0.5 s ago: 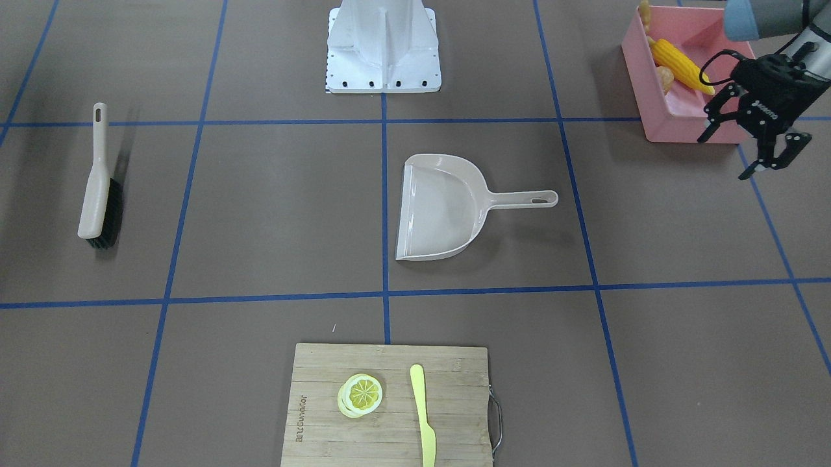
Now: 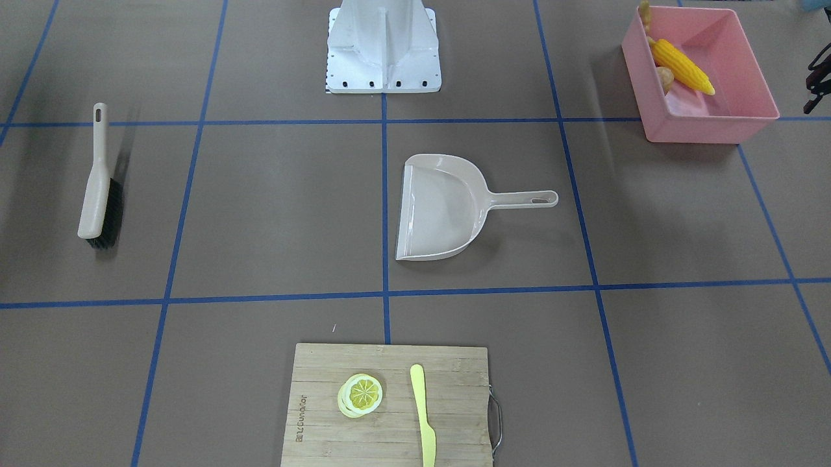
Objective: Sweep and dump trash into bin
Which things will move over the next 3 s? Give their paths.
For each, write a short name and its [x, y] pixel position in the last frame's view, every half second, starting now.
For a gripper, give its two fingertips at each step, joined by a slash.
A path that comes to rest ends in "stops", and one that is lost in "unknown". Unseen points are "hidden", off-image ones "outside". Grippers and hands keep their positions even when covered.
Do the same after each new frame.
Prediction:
robot's left gripper: outside/[806, 115] outside/[821, 91] outside/[825, 108] outside/[830, 120] outside/[830, 130] outside outside

